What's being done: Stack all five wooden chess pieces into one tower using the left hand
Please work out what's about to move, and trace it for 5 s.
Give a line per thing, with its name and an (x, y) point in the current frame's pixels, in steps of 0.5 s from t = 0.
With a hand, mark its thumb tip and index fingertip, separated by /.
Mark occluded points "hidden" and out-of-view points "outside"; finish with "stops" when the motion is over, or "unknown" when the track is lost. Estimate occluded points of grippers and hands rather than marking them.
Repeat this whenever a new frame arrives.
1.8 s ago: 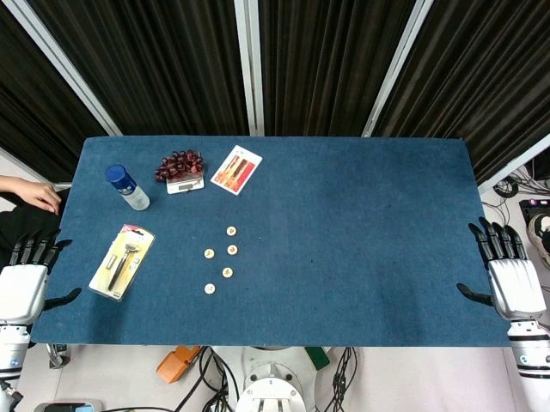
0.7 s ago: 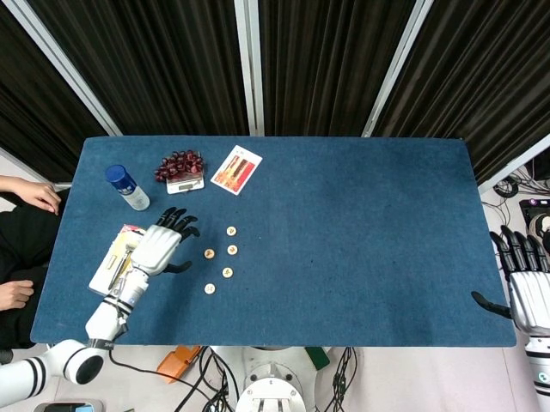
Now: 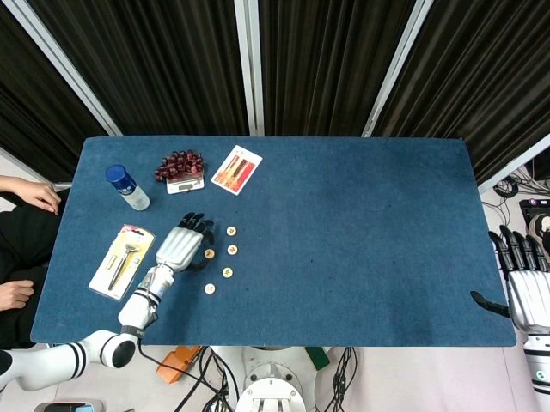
round wooden chess piece: (209, 253) (209, 253) (211, 250) (221, 235) (231, 231) (230, 230) (229, 229) (229, 230) hidden hidden hidden
left robot hand: (207, 260)/(211, 244) (208, 261)/(211, 246) (210, 257)/(212, 244) (219, 243)/(223, 229) (229, 238)/(232, 224) (229, 237)/(231, 223) (229, 237)/(231, 223) (230, 238)/(233, 223) (238, 252)/(243, 235) (236, 258)/(242, 242) (232, 257)/(236, 244)
right robot hand: (471, 292)/(489, 232) (471, 292)/(490, 232) (472, 292)/(491, 233) (474, 293)/(494, 233) (479, 294)/(501, 234) (479, 293)/(501, 234) (479, 293)/(502, 233) (480, 293)/(503, 233) (478, 293)/(500, 233) (480, 295)/(503, 236) (480, 295)/(504, 236)

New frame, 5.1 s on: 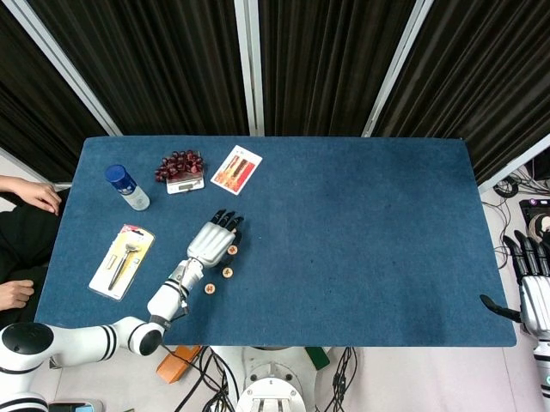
round wooden chess piece: (232, 250) (231, 249) (234, 236) (231, 229) stops
left robot hand: (231, 257)/(235, 244) (229, 257)/(234, 243) (233, 244)/(237, 230) (230, 237)/(232, 223) (229, 236)/(231, 222) (229, 236)/(231, 222) (229, 237)/(230, 221) (234, 239)/(237, 221) (232, 282)/(240, 262) (228, 281)/(232, 264) (226, 280)/(229, 266)
right robot hand: (480, 295)/(504, 236) (481, 295)/(504, 236) (475, 297)/(493, 238) (465, 302)/(476, 243) (464, 302)/(475, 243) (467, 301)/(479, 242) stops
person's left hand: (61, 200)/(58, 214) (61, 200)/(58, 214) (25, 205)/(25, 219) outside outside outside outside outside outside outside outside
person's right hand: (32, 283)/(33, 292) (32, 283)/(33, 292) (33, 283)/(34, 292) (36, 281)/(36, 291) (38, 281)/(38, 291) (39, 281)/(39, 290) (40, 280)/(40, 290) (30, 280)/(36, 291) (22, 308)/(31, 326) stops

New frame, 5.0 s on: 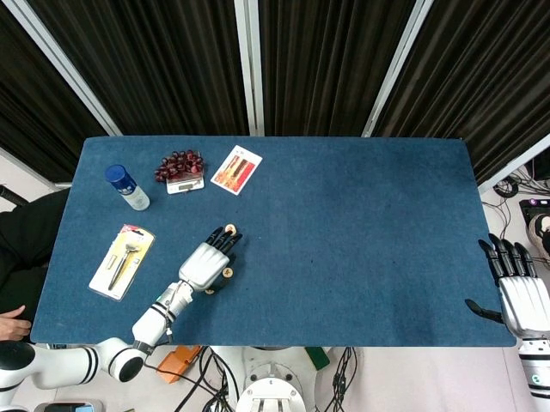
round wooden chess piece: (227, 272) (229, 270) (232, 237) (228, 227) stops
left robot hand: (226, 280)/(229, 266) (227, 278)/(230, 264) (232, 245)/(233, 231) (229, 235)/(228, 221) (232, 234)/(231, 220) (232, 234)/(231, 220) (232, 234)/(230, 220) (225, 232)/(222, 216) (194, 270)/(192, 252) (198, 290)/(198, 272) (208, 297)/(207, 281)

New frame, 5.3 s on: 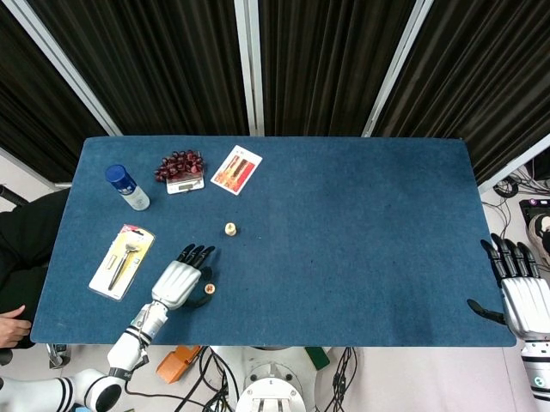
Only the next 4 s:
round wooden chess piece: (210, 288) (210, 288) (211, 274) (217, 246) (231, 225) stops
left robot hand: (211, 297)/(208, 281) (211, 296)/(210, 282) (212, 281)/(211, 268) (219, 253)/(217, 239) (233, 232)/(230, 219) (234, 231)/(230, 218) (232, 230)/(229, 217) (229, 228)/(226, 213) (225, 225)/(222, 208)

